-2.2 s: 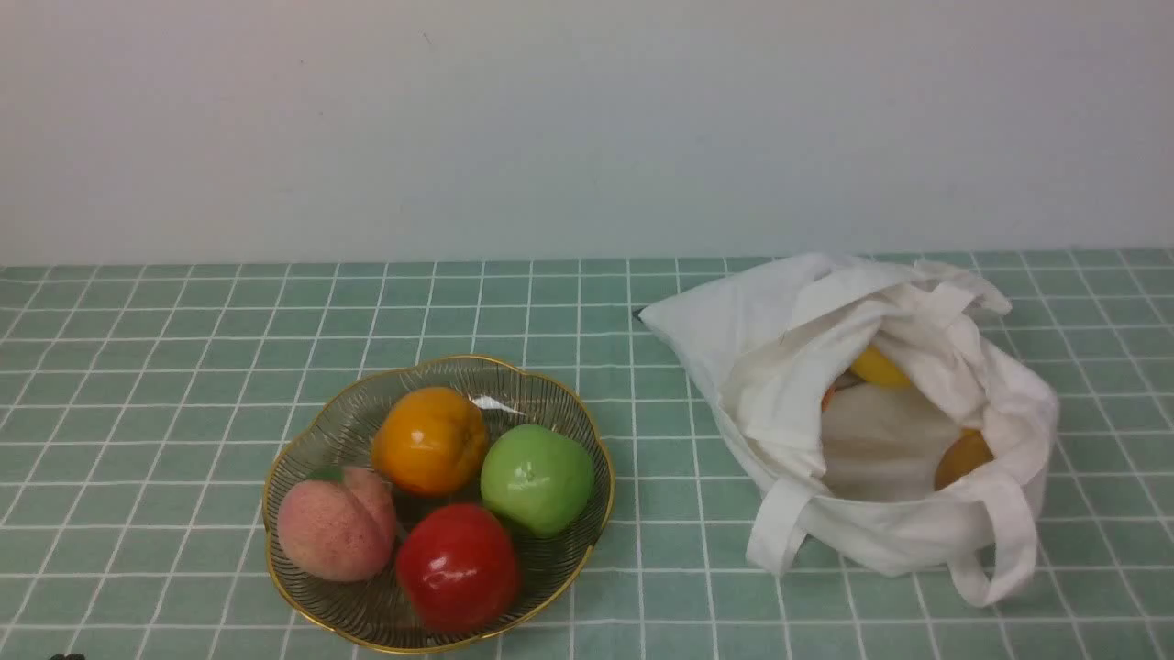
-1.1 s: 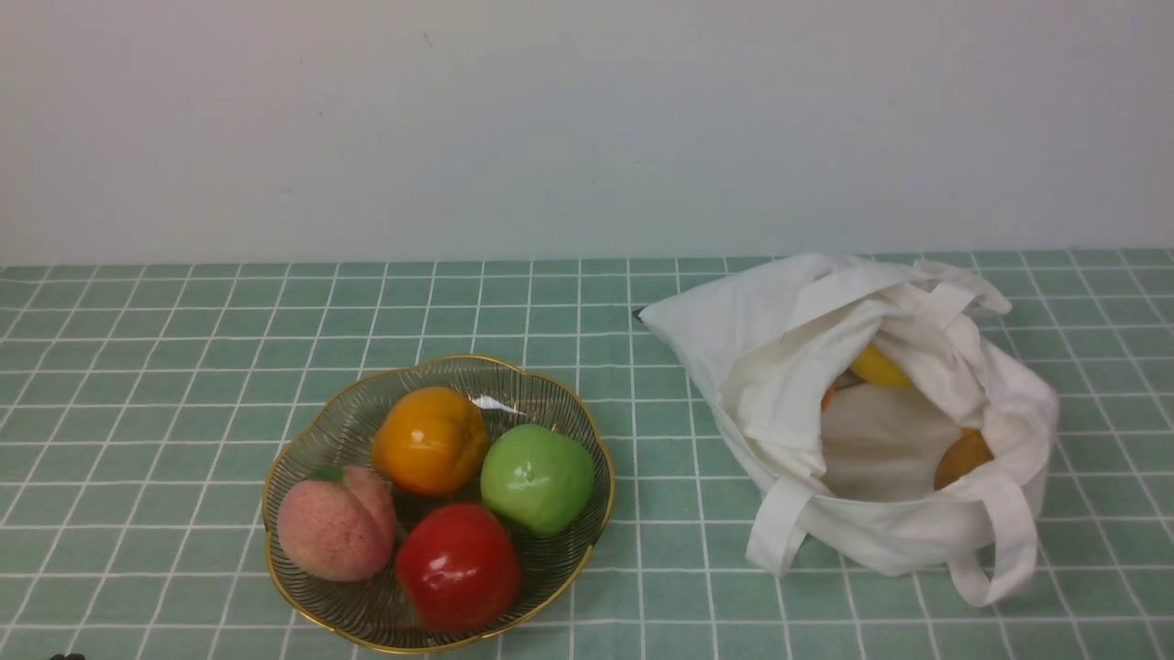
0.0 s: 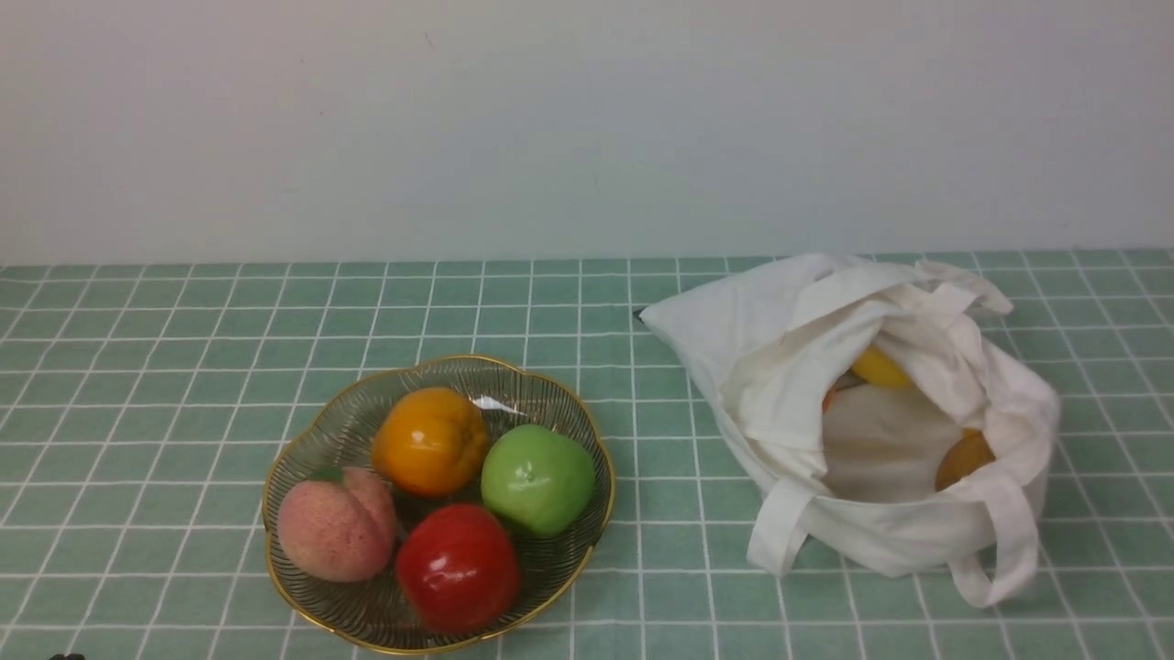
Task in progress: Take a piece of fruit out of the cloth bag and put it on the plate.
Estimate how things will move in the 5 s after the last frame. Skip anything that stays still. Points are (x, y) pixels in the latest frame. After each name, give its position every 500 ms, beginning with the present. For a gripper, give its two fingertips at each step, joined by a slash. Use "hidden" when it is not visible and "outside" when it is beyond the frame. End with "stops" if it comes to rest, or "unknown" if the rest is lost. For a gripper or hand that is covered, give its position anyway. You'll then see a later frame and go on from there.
yellow-orange mango: (811, 379) (811, 379) (810, 378) (807, 368) (796, 378) (787, 371) (777, 367) (823, 380) (925, 411) (960, 436) (955, 440)
white cloth bag: (866, 414) (866, 414) (864, 413) (853, 405) (853, 403) (845, 394) (837, 383) (856, 408) (916, 443) (943, 454) (938, 452)
brown fruit: (969, 466) (969, 466) (966, 464) (956, 458) (956, 455) hidden hidden (970, 458) (1008, 467) (1036, 474) (1037, 472)
yellow fruit: (879, 361) (879, 361) (878, 361) (873, 363) (860, 365) hidden hidden (908, 401) hidden hidden hidden
robot's right gripper: outside (1072, 409)/(1072, 409) (874, 397)/(874, 397) (806, 345)/(840, 349) (797, 381)/(864, 387) (777, 354)/(841, 369) (769, 364)/(827, 384) (792, 388)/(851, 395) (912, 421)/(985, 415) (924, 443)/(998, 435) (907, 445)/(991, 436)

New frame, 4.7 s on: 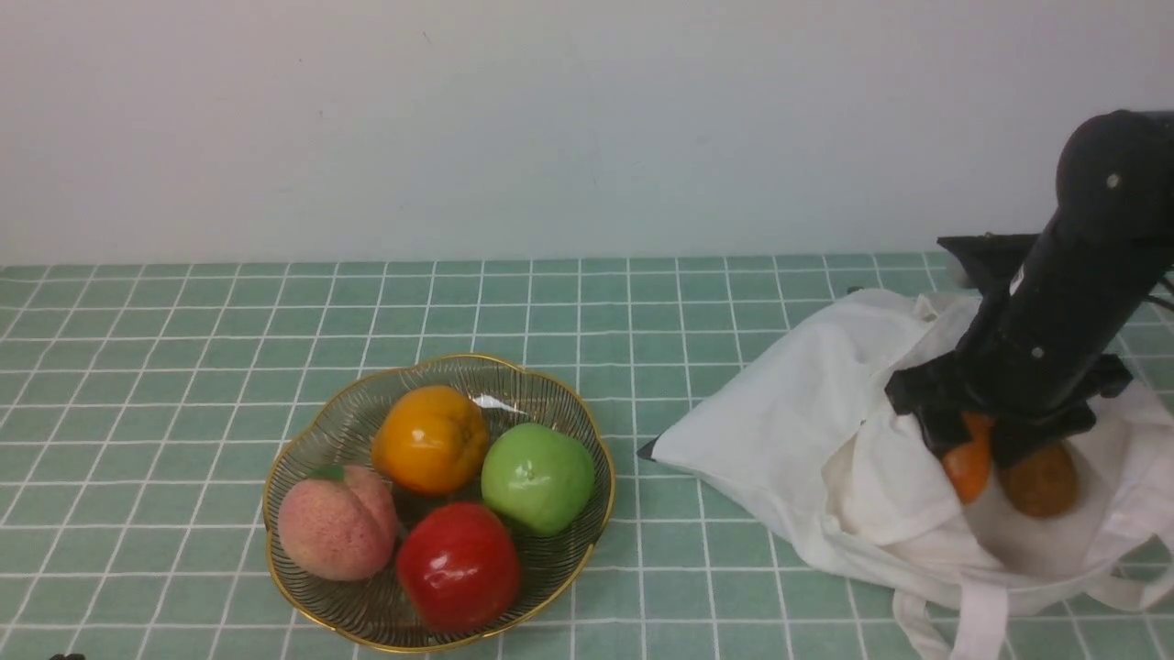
yellow-orange mango: (952, 444) (958, 438) (1047, 412) (1046, 477) (1048, 517) (1077, 460) (1104, 507) (1117, 636) (1128, 635) (1118, 637) hidden
white cloth bag: (941, 455) (936, 451) (991, 451) (991, 500) (984, 514) (998, 488) (988, 501) (960, 551) (956, 572) (954, 585) (954, 585)
brown fruit: (1038, 475) (1036, 469) (1086, 486) (1115, 517) (1124, 533) (1125, 543) hidden hidden hidden hidden hidden
robot's right gripper: (920, 463)/(991, 456) (920, 447)/(996, 437) (1002, 424)/(1092, 410) (997, 482)/(1087, 472) (1009, 562)/(1099, 553) (1028, 490)/(1127, 487) (997, 448)/(1092, 446) outside (1112, 614)/outside (1045, 650)/(1145, 641) outside

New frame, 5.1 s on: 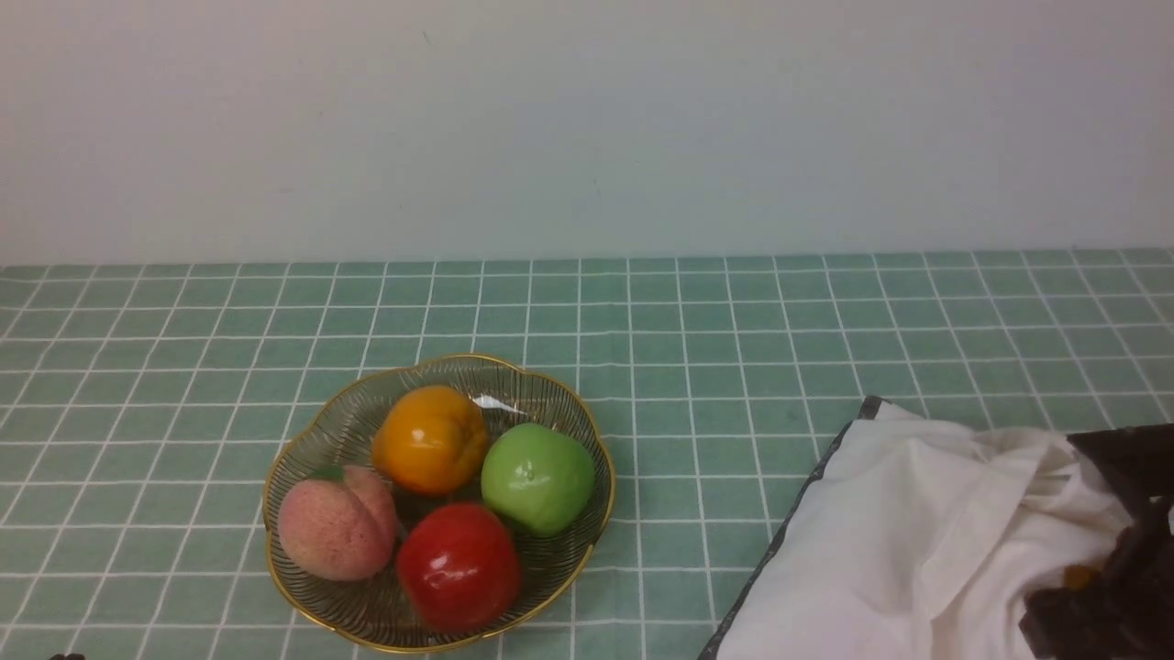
yellow-orange mango: hidden (1082, 655) (1091, 627) (1110, 556) (1027, 499) (627, 425) (442, 424) (424, 451) (398, 473) stops
yellow fruit: (1079, 581) hidden hidden (1046, 572) hidden hidden hidden hidden hidden hidden hidden
round orange fruit: (431, 440) (431, 440) (431, 440) (431, 440) (431, 440) (431, 440) (431, 440) (440, 420) (454, 403) stops
pink peach: (338, 524) (338, 524) (338, 524) (338, 524) (338, 524) (338, 524) (338, 524) (338, 530) (345, 552) stops
robot's right gripper: outside outside/(1102, 653) outside (1141, 634)/outside (1031, 559)/(1111, 545) (670, 487)/(737, 451) (458, 470)/(521, 431) (422, 476)/(503, 428) (542, 121)/(550, 116) outside outside

